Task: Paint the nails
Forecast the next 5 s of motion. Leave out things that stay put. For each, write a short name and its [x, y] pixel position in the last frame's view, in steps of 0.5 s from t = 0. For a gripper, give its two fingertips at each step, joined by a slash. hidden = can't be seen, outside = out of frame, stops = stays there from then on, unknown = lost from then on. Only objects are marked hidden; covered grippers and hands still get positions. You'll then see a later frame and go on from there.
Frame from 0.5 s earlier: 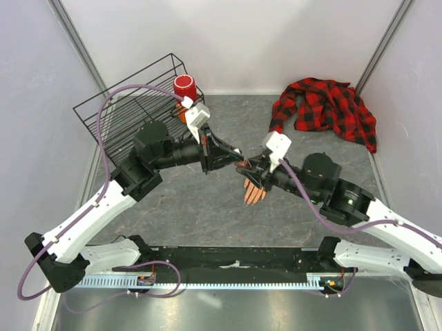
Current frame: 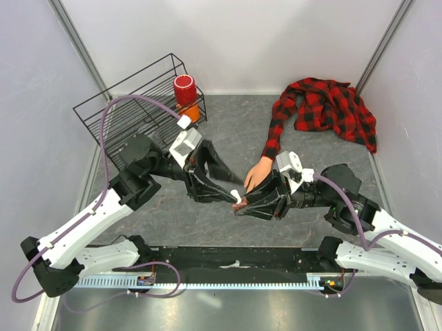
nail polish bottle with white cap: [238, 201] [239, 178] [240, 155] [241, 179] [241, 182] [240, 166] [242, 161] [244, 180] [239, 181] [238, 176] [237, 172]
robot's left gripper: [242, 182]/[237, 197] [219, 138]/[229, 154] [228, 140]/[239, 150] [244, 153]/[244, 153] [239, 187]/[237, 195] [226, 144]/[235, 163] [233, 146]/[242, 156] [248, 168]/[248, 168] [232, 153]/[238, 171] [227, 150]/[236, 161] [238, 164]/[239, 164]
robot's right gripper: [236, 210]/[235, 203] [237, 168]/[240, 163] [239, 161]/[243, 156] [240, 165]/[244, 159] [236, 210]/[235, 202] [237, 174]/[239, 168] [239, 169]/[243, 164] [241, 182]/[243, 175] [237, 190]/[239, 184] [234, 182]/[237, 176] [235, 178]/[238, 172]

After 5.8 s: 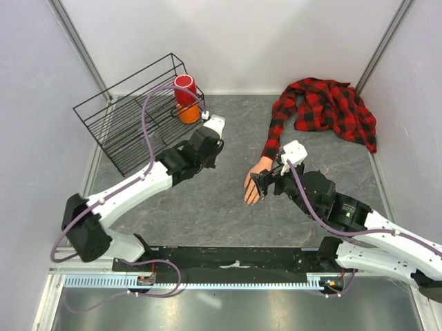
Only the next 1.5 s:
robot's left gripper: [210, 154]/[210, 154] [196, 160]/[196, 160] [185, 165]/[198, 162] [177, 146]/[198, 140]
robot's right gripper: [253, 173]/[276, 160] [254, 175]/[278, 162] [254, 176]/[278, 164] [273, 157]/[301, 150]

